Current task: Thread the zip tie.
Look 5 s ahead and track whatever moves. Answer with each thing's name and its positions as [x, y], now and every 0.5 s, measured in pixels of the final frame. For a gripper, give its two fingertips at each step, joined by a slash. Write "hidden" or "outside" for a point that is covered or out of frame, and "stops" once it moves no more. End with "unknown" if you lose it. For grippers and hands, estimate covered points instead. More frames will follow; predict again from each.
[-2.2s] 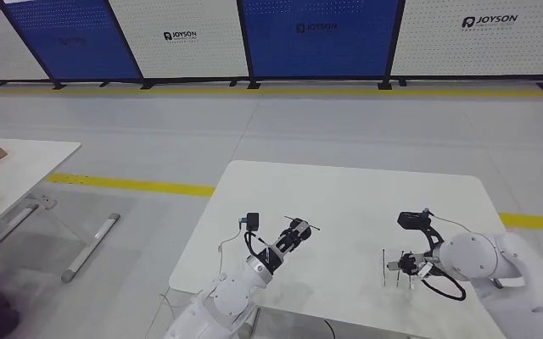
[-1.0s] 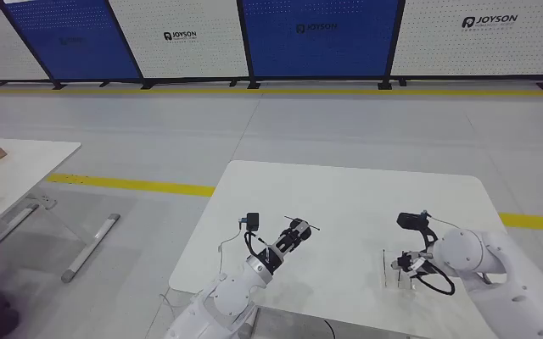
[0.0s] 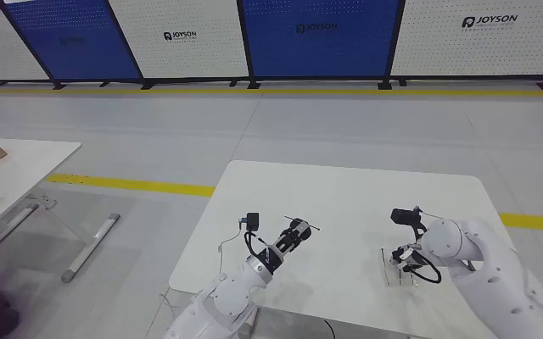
black zip tie: [400, 267] [409, 264] [417, 261] [414, 256] [403, 239] [394, 217] [397, 210] [399, 206] [399, 206] [399, 206] [393, 209]
robot's right gripper: [388, 262]/[403, 264] [396, 264]/[396, 264] [413, 259]/[414, 259] [413, 249]/[414, 249] [393, 233]/[394, 233] [392, 212]/[392, 212] [390, 205]/[390, 206] [400, 198]/[401, 199] [400, 198]/[401, 199] [400, 198]/[401, 199] [396, 202]/[396, 202]

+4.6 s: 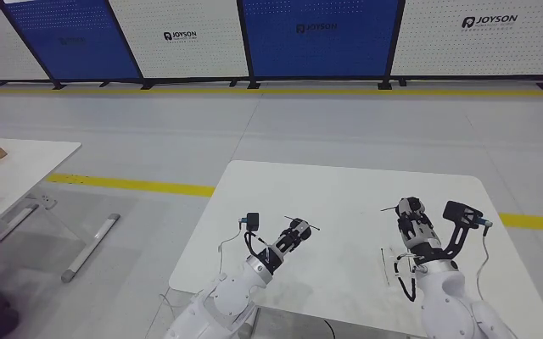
black zip tie: [399, 206] [391, 209] [379, 216] [377, 215] [366, 220] [353, 224] [351, 221] [349, 221] [347, 221] stops
robot's right gripper: [400, 198]/[401, 199] [395, 202]/[395, 202] [378, 211]/[378, 211] [377, 208]/[377, 208] [364, 213]/[364, 213] [352, 216]/[353, 216] [348, 213]/[349, 213] [347, 216]/[348, 216] stops

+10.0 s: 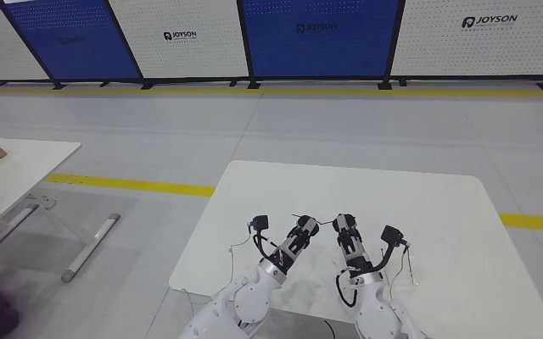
robot's right gripper: [338, 214]/[338, 214] [338, 214]/[339, 214] [333, 215]/[333, 215] [335, 214]/[335, 214] [339, 214]/[339, 214] [339, 216]/[339, 216] [337, 215]/[340, 217] [330, 218]/[338, 222] [326, 224]/[334, 226] [330, 226]/[333, 226] [330, 225]/[330, 225]

